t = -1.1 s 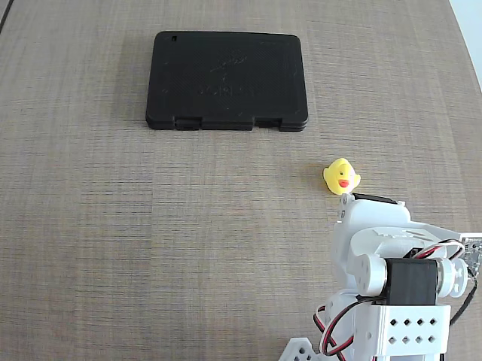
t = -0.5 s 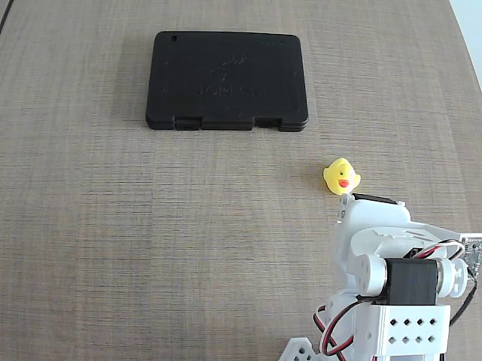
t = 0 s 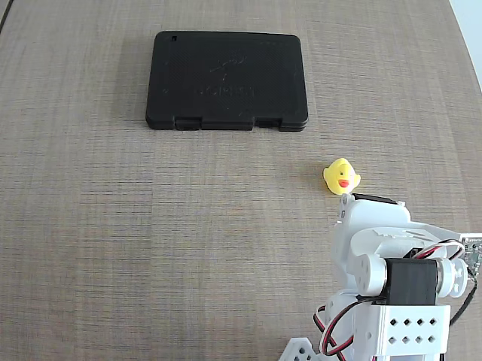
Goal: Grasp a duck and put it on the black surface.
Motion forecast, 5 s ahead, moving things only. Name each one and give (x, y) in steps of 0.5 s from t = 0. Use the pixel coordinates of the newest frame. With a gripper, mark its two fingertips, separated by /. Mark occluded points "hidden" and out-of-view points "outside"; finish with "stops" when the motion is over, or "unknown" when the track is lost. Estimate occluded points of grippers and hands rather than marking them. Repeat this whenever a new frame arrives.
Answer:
yellow rubber duck: (342, 176) (342, 176) (342, 176) (341, 180) (339, 187) (337, 193) (344, 159) (273, 123) (202, 88) (228, 71) (227, 67)
gripper: (346, 222)/(346, 222) (348, 205)/(348, 205) (346, 189)/(357, 144) (340, 203)/(350, 152) (340, 203)/(349, 159) (341, 197)/(343, 191) (346, 161)/(348, 154) (227, 64)/(226, 56) (213, 90)/(212, 83) (240, 76)/(239, 69) (243, 76)/(239, 40)

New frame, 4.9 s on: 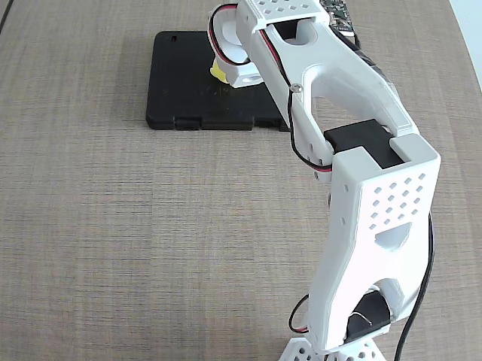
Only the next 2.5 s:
gripper: (239, 75)/(235, 40) (335, 50)/(339, 24) (366, 160)/(367, 159) (350, 193)/(350, 192) (343, 224)/(344, 224) (339, 224)/(339, 224)

